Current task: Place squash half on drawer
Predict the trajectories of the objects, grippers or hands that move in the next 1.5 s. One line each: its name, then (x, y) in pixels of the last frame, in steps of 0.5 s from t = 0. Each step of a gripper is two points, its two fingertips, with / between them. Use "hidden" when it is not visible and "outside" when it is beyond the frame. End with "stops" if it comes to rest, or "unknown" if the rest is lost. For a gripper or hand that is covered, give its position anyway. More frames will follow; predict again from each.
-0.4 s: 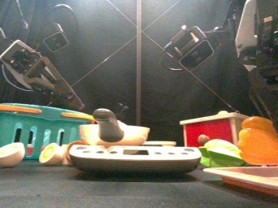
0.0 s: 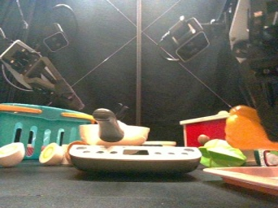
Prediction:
orange squash half: (251, 129) (200, 100) (208, 107) (204, 113)
right gripper: (273, 138)/(262, 130) (203, 103)/(202, 100) (208, 108)/(207, 105) (218, 113)/(206, 110)

